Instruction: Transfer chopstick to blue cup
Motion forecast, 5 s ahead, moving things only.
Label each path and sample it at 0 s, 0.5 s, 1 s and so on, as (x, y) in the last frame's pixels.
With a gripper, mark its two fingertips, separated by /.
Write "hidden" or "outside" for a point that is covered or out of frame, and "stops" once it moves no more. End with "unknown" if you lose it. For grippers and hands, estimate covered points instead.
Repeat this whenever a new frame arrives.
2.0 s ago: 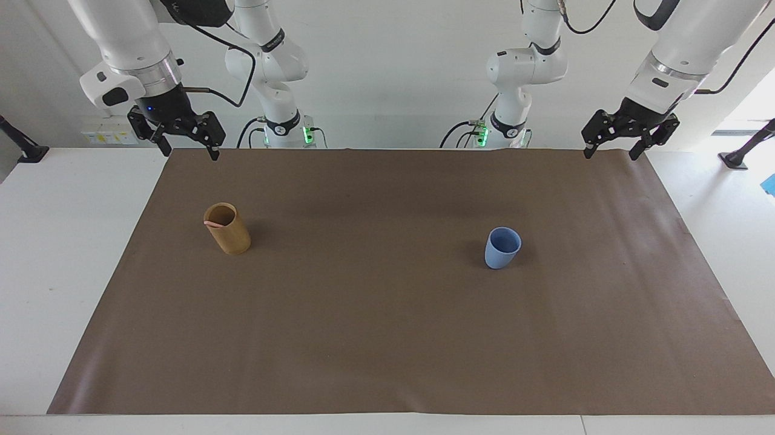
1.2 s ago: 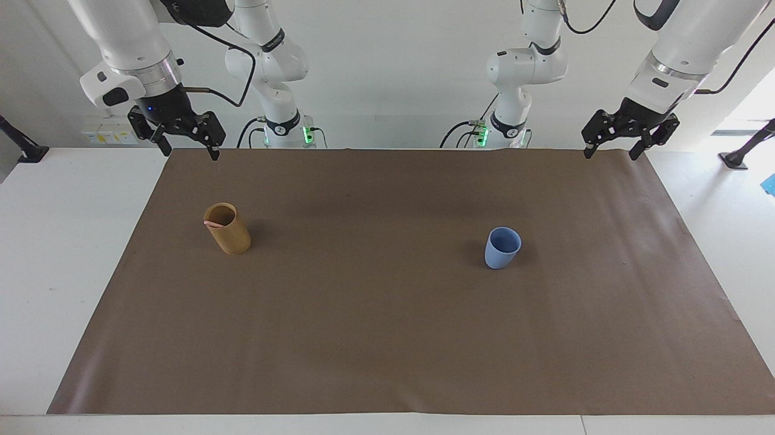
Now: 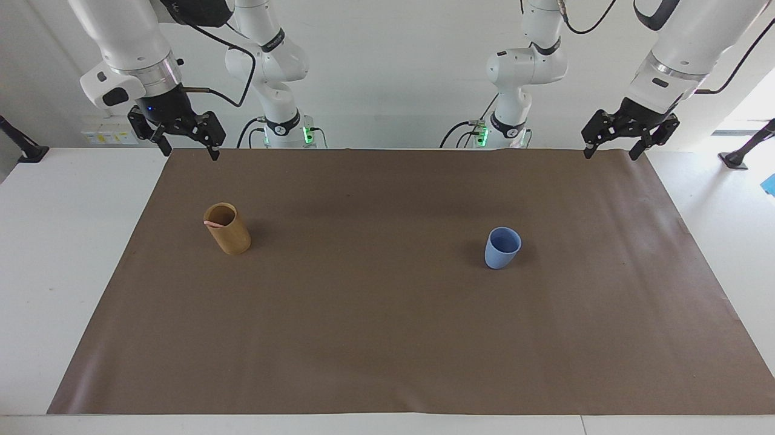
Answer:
robot's left gripper: (590, 155)/(632, 156) (590, 155)/(632, 156) (590, 155)/(632, 156) (590, 155)/(632, 156) (590, 155)/(632, 156) (590, 155)/(632, 156) (590, 155)/(632, 156) (590, 155)/(632, 156) (588, 156)/(630, 157) (531, 208)/(569, 210) (509, 237)/(543, 238)

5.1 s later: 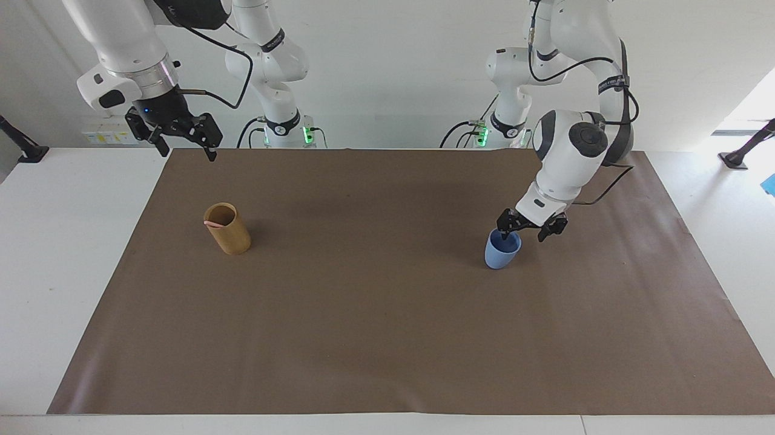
blue cup: (503, 248) (503, 248) (470, 236) (432, 224) (398, 229) (390, 236) stops
pink chopstick: (222, 230) (222, 230) (222, 230) (222, 230) (222, 230) (222, 230) (222, 230) (222, 230) (220, 229) (212, 224) (213, 216)
robot's left gripper: (506, 239)/(539, 240) (506, 245)/(521, 246) (503, 246)/(505, 246) (444, 223)/(445, 223) (411, 231)/(413, 232) (403, 238)/(404, 239) (393, 238)/(420, 244) (450, 237)/(488, 239) (533, 230)/(573, 232) (569, 186)/(611, 187) (580, 164)/(625, 164)
robot's right gripper: (167, 153)/(211, 158) (167, 153)/(211, 158) (168, 153)/(211, 158) (167, 153)/(211, 158) (164, 176)/(209, 179) (179, 219)/(222, 217) (177, 228)/(219, 224) (193, 230)/(212, 228) (203, 231)/(207, 231) (187, 224)/(191, 223) (183, 201)/(187, 201)

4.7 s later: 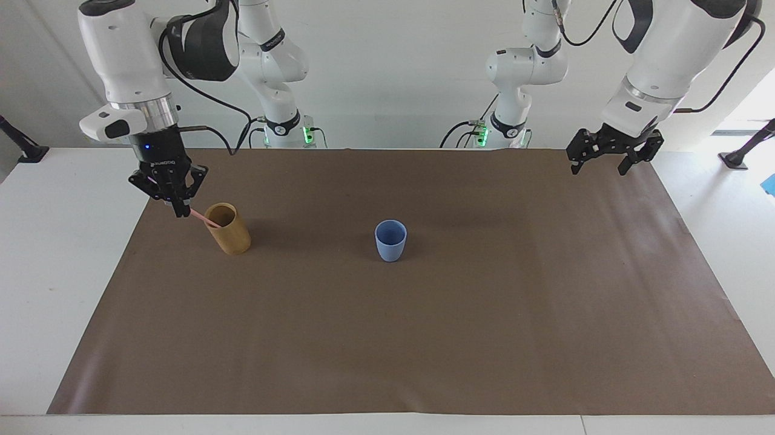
pink chopstick: (208, 221) (215, 213) (279, 205) (345, 199) (381, 203) (394, 214) (397, 226) (387, 240) stops
robot's left gripper: (577, 171)/(621, 171) (583, 164)/(626, 165) (585, 161)/(628, 162) (582, 157)/(625, 160) (585, 156)/(628, 159) stops
robot's right gripper: (182, 214)/(186, 214) (193, 202)/(197, 201) (268, 197)/(272, 196) (346, 175)/(349, 174) (395, 177)/(398, 176) (406, 193)/(408, 191) (401, 206)/(411, 199) (385, 209)/(412, 192) (303, 176)/(343, 159) (231, 185)/(275, 179) (213, 177)/(256, 178)

